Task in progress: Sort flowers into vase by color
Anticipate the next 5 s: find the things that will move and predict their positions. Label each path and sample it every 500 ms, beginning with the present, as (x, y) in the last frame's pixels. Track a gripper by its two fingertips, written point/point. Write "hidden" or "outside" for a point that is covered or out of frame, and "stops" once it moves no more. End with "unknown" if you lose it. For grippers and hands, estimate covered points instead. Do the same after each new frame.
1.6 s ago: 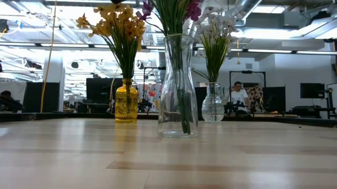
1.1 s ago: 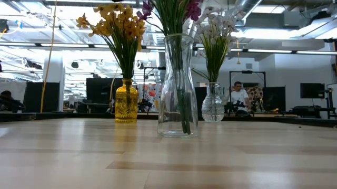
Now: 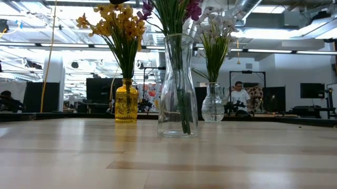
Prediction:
robot's right gripper: outside outside outside outside outside outside outside (242, 0)/(247, 2) (242, 8)/(246, 11) stops

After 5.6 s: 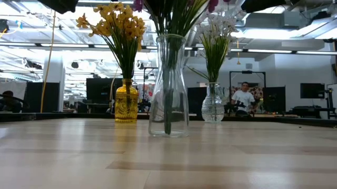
robot's left gripper: outside outside outside outside outside outside outside outside outside (85, 12)/(85, 12) (87, 32)/(87, 32)
robot's right gripper: (242, 8)/(246, 11) (242, 8)/(246, 11) (242, 8)/(246, 11) (242, 8)/(246, 11) (242, 8)/(246, 11) outside/(251, 5) outside outside outside (273, 23)/(273, 24) (269, 41)/(269, 42)

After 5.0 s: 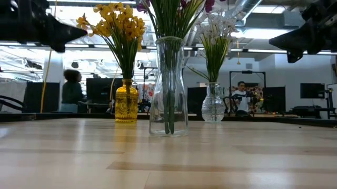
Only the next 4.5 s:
robot's left gripper: (87, 32)/(87, 32) (91, 44)/(91, 44) (91, 50)/(91, 50) stops
robot's right gripper: (269, 41)/(269, 42) (262, 51)/(261, 52) (259, 59)/(258, 59) stops

